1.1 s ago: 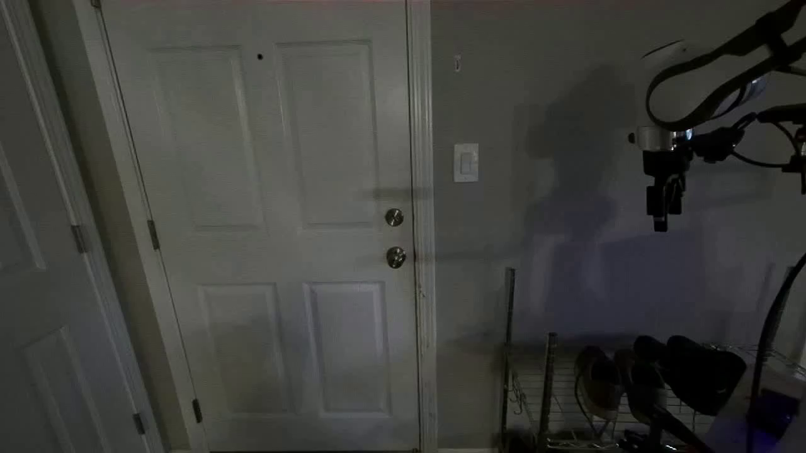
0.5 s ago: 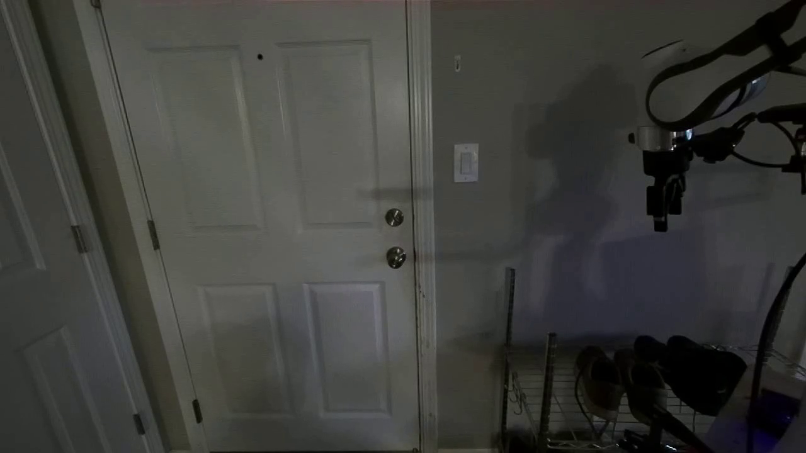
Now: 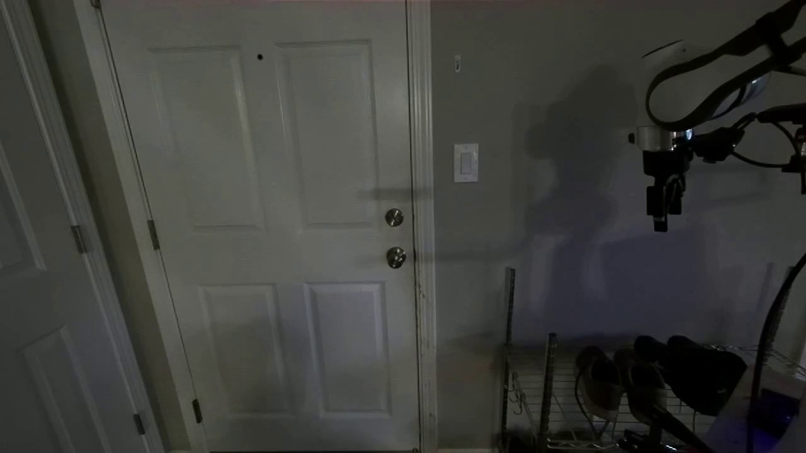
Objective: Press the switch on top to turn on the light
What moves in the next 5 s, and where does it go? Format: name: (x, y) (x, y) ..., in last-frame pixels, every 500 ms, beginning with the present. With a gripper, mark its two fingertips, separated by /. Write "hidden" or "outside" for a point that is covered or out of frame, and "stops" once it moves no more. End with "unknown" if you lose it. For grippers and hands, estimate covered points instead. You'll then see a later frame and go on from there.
black robot gripper: (660, 230)/(675, 213) (621, 240)/(632, 228) (582, 250)/(588, 243) (542, 258)/(545, 256) (506, 238)/(508, 236) (486, 214)/(489, 213) (472, 194)/(475, 192) (469, 186)/(471, 185) (468, 185)/(470, 184) (466, 178)/(469, 177) (466, 170)/(469, 168)

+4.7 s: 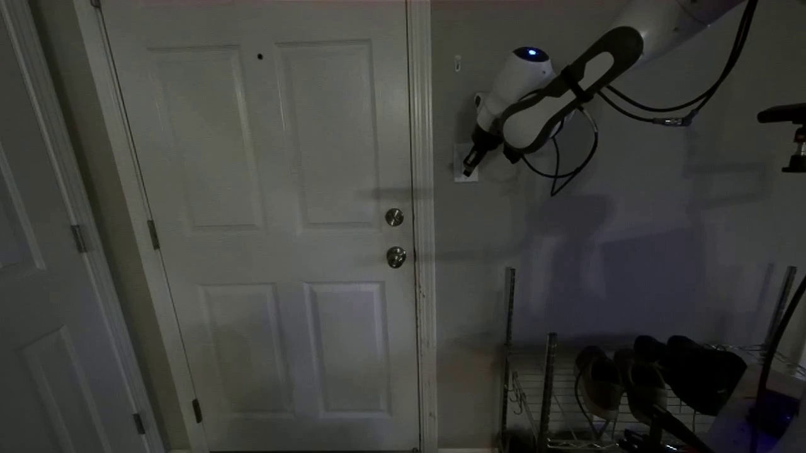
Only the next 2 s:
black robot gripper: (466, 175)/(469, 174) (467, 167)/(469, 166) (467, 160)/(470, 158) stops

